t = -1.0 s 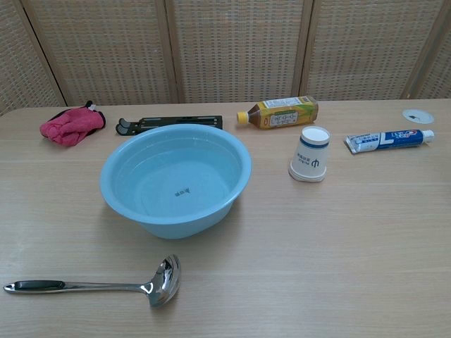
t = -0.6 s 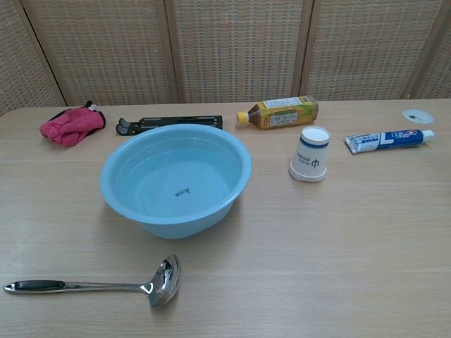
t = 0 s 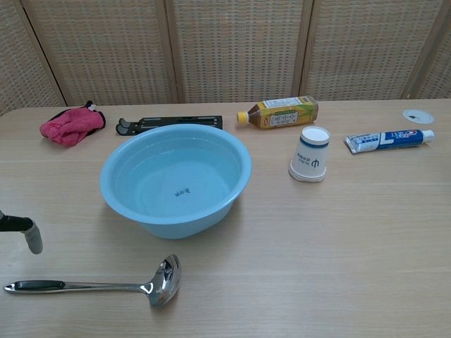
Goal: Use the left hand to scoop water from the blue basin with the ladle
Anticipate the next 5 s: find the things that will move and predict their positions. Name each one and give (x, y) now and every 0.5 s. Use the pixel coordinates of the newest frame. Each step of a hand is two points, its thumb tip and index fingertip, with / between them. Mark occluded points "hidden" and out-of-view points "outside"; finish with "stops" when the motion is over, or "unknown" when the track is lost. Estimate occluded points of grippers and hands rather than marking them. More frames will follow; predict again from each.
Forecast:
steel ladle with black handle: (102, 285) (102, 285) (102, 285) (102, 285) (103, 292) (101, 299) (94, 281) (94, 235) (124, 163) (150, 151) (160, 163)
left five-fingered robot hand: (0, 289)/(37, 251) (42, 300)/(62, 274) (59, 297)/(75, 278) (66, 296)/(78, 280) (71, 294)/(80, 281) (70, 290)/(78, 281) (61, 266)/(69, 260) (59, 218)/(68, 211) (88, 145)/(96, 141) (116, 133)/(122, 131) (130, 143)/(136, 140)

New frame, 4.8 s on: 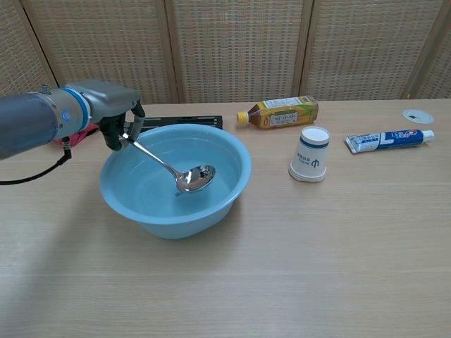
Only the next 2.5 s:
steel ladle with black handle: (159, 161) (162, 166) (164, 169) (168, 168) (171, 153) (171, 138)
left five-fingered robot hand: (127, 142)/(133, 139) (133, 144)/(139, 140) (138, 145)/(144, 142) (142, 142)/(148, 139) (144, 125)/(150, 121) (144, 107)/(151, 103)

